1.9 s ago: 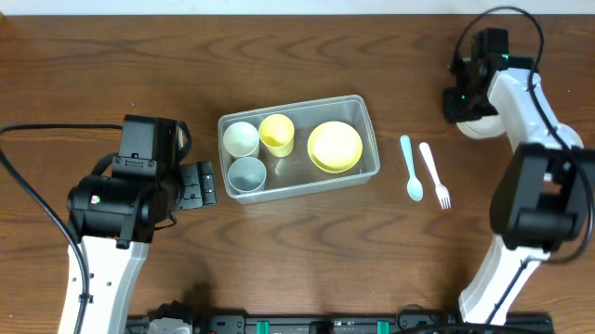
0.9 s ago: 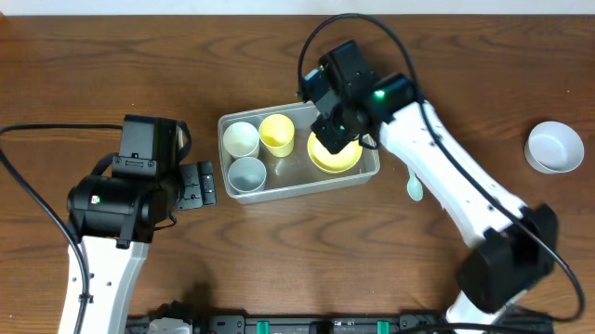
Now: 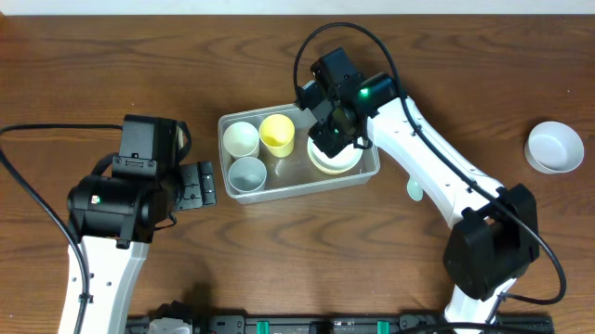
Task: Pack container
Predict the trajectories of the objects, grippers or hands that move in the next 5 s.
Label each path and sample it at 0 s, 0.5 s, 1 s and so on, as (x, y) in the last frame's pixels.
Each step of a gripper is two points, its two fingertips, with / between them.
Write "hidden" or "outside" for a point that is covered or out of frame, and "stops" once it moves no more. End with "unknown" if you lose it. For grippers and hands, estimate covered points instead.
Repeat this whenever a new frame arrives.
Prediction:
grey-blue bowl: (554, 148) (554, 148) (554, 148) (554, 148) (554, 148) (552, 153) (539, 146) (474, 112) (398, 78) hidden hidden
robot's right gripper: (322, 142)/(326, 138) (328, 138)/(331, 136) (495, 64)/(546, 74) (545, 117)/(585, 135) (518, 142)/(542, 152) (522, 147)/(532, 151) (523, 150)/(523, 150) (464, 85)/(464, 85) (333, 125)/(333, 125) (318, 153)/(318, 152) (315, 157)/(321, 150)

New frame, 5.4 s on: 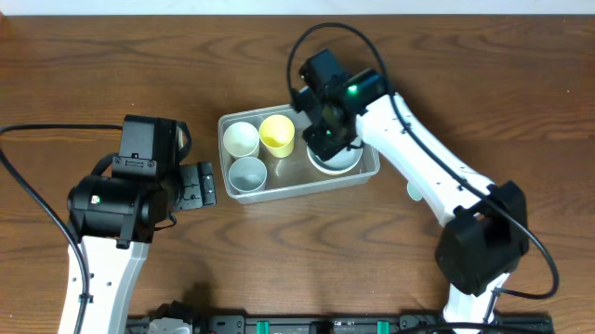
white bowl: (335, 148) (334, 150) (337, 158) stops
grey-blue bowl: (335, 146) (334, 148) (337, 156) stops
robot's right gripper: (320, 149)/(325, 145) (342, 168)/(348, 166) (350, 189)/(355, 187) (342, 180)/(346, 178) (401, 101)/(449, 97) (408, 153)/(446, 147) (395, 178)/(429, 171) (392, 183)/(425, 177) (390, 179)/(423, 173) (391, 183)/(424, 176) (398, 181)/(420, 176)

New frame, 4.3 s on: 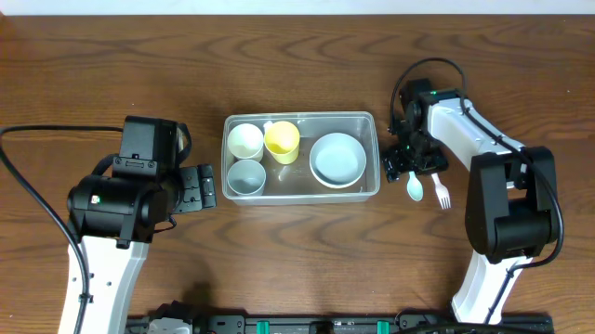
mint plastic spoon: (411, 170) (410, 170) (408, 170) (407, 171) (405, 159) (403, 109) hidden (304, 180) (302, 196) stops
robot's right gripper: (390, 181)/(423, 175) (393, 182)/(424, 176) (403, 179)/(416, 177) (407, 178)/(411, 177) (407, 177)/(410, 176) (369, 124)/(372, 122) (312, 172)/(313, 169) (307, 193)/(310, 172) (302, 199)/(312, 168) (324, 134)/(355, 111) (449, 130)/(491, 124)

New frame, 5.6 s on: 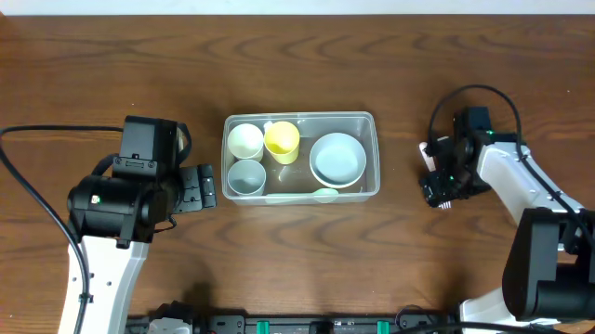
pale pink plastic fork: (435, 175) (435, 175) (435, 175) (433, 175) (428, 175) (428, 175) (428, 175) (419, 175) (368, 178) (318, 182) (292, 184)
robot's right gripper: (428, 200)/(460, 189) (422, 205)/(451, 195) (427, 202)/(446, 196) (430, 200)/(442, 196) (432, 200)/(440, 197) (432, 199)/(440, 197) (432, 199)/(440, 197) (432, 196)/(440, 194) (394, 137)/(402, 131) (316, 185)/(318, 175) (317, 193)/(318, 184)

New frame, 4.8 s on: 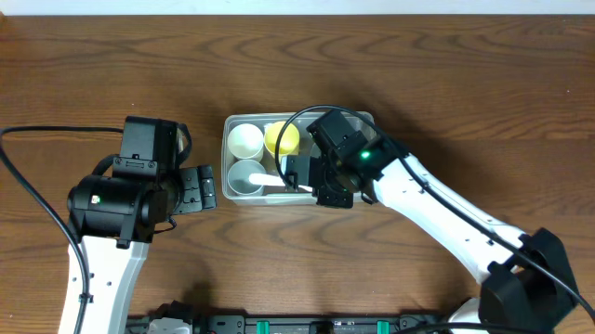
pale pink plastic fork: (288, 184) (302, 185) (307, 188) stops
robot's left gripper: (153, 191)/(205, 186) (153, 191)/(205, 186) (153, 191)/(205, 186) (155, 151)/(210, 148) (165, 133)/(218, 135) (158, 170)/(213, 174) (156, 210)/(210, 211) stops
robot's right gripper: (316, 193)/(317, 184) (317, 199)/(319, 176) (314, 177)/(321, 156) (399, 101)/(448, 91) (447, 116)/(496, 123) (470, 154)/(523, 168) (471, 201)/(522, 218) (468, 208)/(518, 226) (463, 224)/(512, 242) (464, 202)/(522, 206) (446, 177)/(503, 174)

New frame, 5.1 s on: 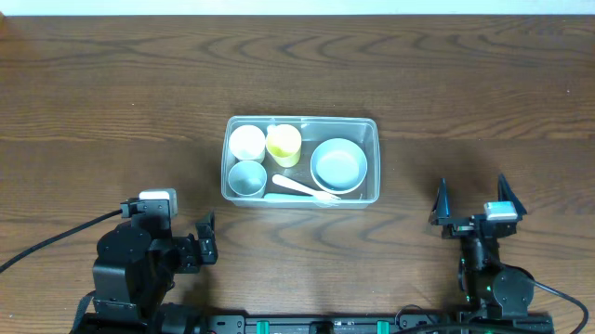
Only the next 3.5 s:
robot's left gripper: (157, 214)/(211, 214) (157, 214)/(211, 214) (157, 214)/(211, 214) (153, 227)/(206, 227) (152, 190)/(203, 187) stops
robot's right gripper: (442, 180)/(497, 176) (434, 188)/(486, 184) stops

